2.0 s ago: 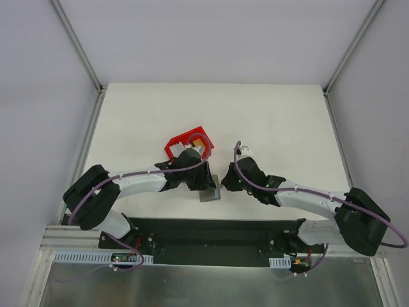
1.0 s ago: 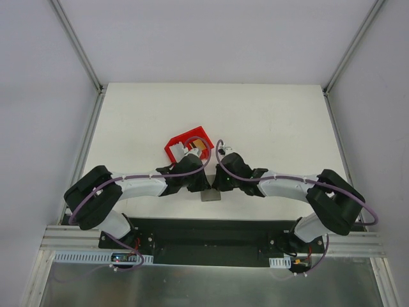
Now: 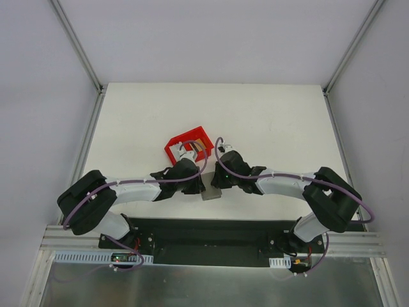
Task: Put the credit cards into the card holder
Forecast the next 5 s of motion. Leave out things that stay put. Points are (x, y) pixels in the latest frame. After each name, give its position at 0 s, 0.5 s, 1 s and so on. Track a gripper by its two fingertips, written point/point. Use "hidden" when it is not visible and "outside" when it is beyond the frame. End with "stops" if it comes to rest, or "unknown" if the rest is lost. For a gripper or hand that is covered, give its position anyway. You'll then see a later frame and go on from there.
robot's right gripper: (211, 184)/(213, 184) (210, 182)/(216, 181) (222, 181)/(223, 181) (222, 183)/(223, 183) (225, 177)/(225, 177) (224, 180)/(225, 180) (221, 182)/(222, 182) (218, 181)/(219, 181) stops

